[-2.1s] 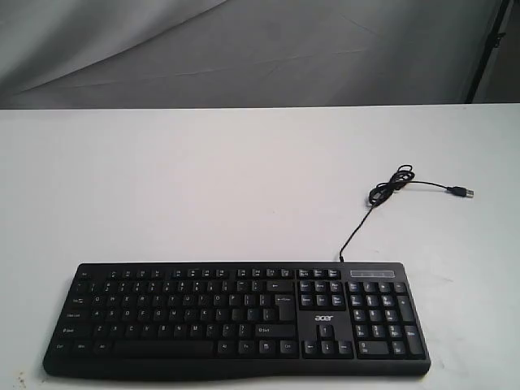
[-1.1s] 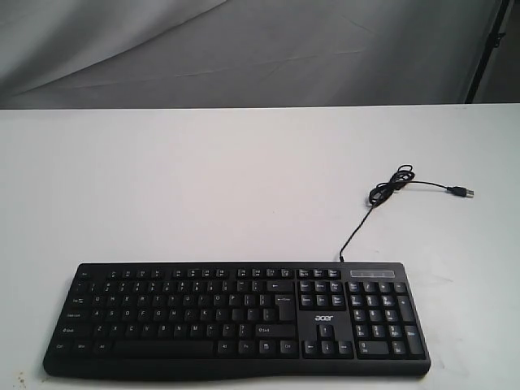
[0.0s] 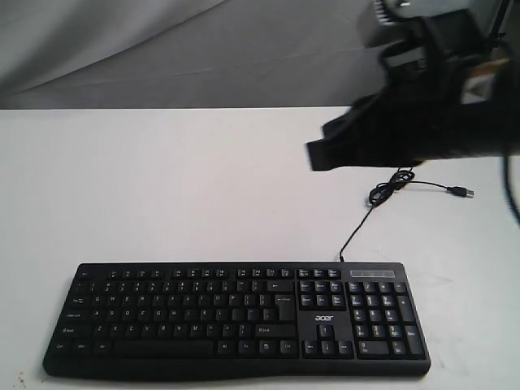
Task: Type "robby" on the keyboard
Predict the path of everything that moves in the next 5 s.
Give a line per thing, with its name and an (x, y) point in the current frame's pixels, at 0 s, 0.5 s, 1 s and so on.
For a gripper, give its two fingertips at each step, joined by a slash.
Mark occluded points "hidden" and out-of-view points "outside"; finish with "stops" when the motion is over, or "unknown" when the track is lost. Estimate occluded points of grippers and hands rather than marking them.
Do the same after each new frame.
robot's right gripper: (325, 140)/(325, 140) (169, 231)/(169, 231) (125, 276)/(125, 276) (128, 274)/(128, 274) (132, 286)/(132, 286) (131, 293)/(131, 293) (135, 299)/(135, 299) (162, 271)/(162, 271) (215, 288)/(215, 288) (214, 282)/(214, 282) (217, 290)/(217, 290)

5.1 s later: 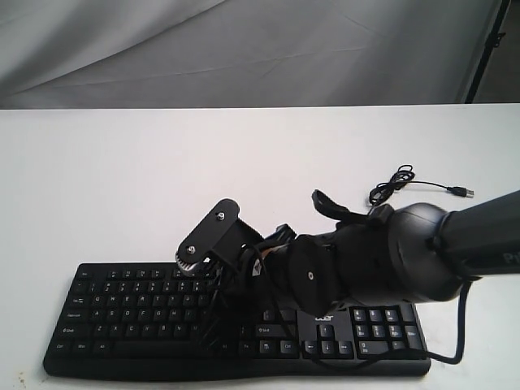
robot's right gripper: (217, 290)/(217, 290) (218, 291)/(218, 291) (213, 293)/(213, 293) (193, 274)/(193, 274) (155, 320)/(155, 320) (156, 328)/(156, 328) (157, 330)/(157, 330) (159, 333)/(159, 333) (154, 311)/(154, 311) (145, 275)/(145, 275) (174, 285)/(174, 285)

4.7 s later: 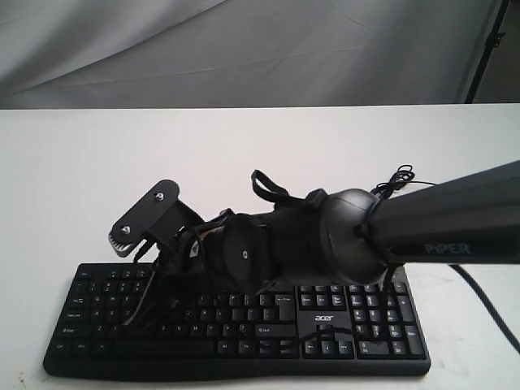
robot's right gripper: (157, 274)/(157, 274) (175, 286)/(175, 286) (172, 288)/(172, 288) (172, 295)/(172, 295) (167, 286)/(167, 286) (222, 260)/(222, 260) (306, 213)/(306, 213) (445, 187)/(445, 187) outside outside outside

